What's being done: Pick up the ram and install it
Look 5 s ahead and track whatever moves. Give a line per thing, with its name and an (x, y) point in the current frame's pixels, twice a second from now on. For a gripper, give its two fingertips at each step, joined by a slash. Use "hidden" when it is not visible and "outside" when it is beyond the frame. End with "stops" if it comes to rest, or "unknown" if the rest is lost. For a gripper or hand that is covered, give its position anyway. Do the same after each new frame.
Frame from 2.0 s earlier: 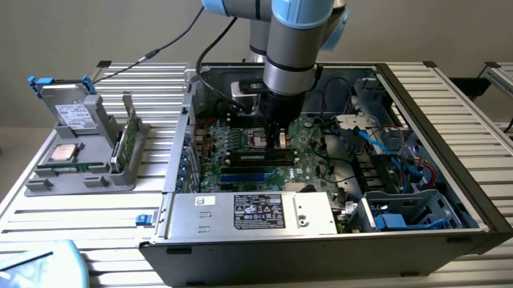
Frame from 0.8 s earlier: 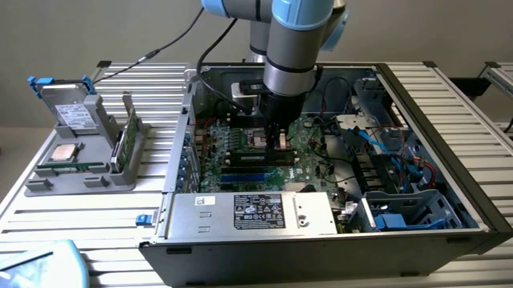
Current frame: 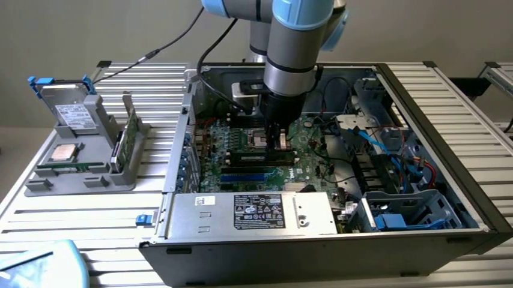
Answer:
gripper: (270, 157)/(270, 158) (270, 157)/(270, 158) (270, 157)/(270, 158) (270, 157)/(270, 158) (270, 157)/(270, 159) (269, 153)/(271, 162) (269, 149)/(272, 162) (269, 146)/(272, 159) (269, 144)/(272, 157) (270, 147)/(271, 154) (270, 151)/(270, 151)

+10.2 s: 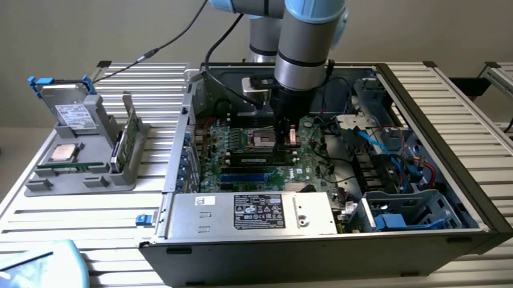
gripper: (278, 154)/(278, 154) (275, 154)/(275, 154) (271, 152)/(271, 152) (267, 151)/(267, 151) (263, 151)/(263, 151) (259, 151)/(259, 151) stops

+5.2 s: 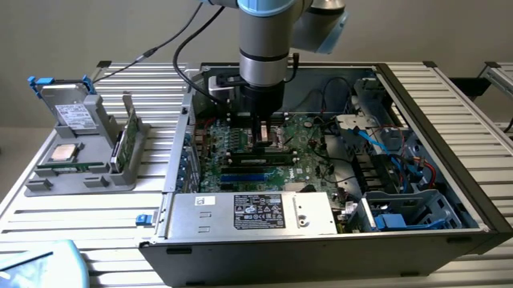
gripper: (258, 151)/(258, 151) (260, 149)/(260, 149) (263, 148)/(263, 148) (266, 148)/(266, 148) (268, 148)/(268, 148) (268, 148)/(268, 148) (268, 148)/(268, 148) (268, 148)/(268, 148) (266, 150)/(266, 150) stops

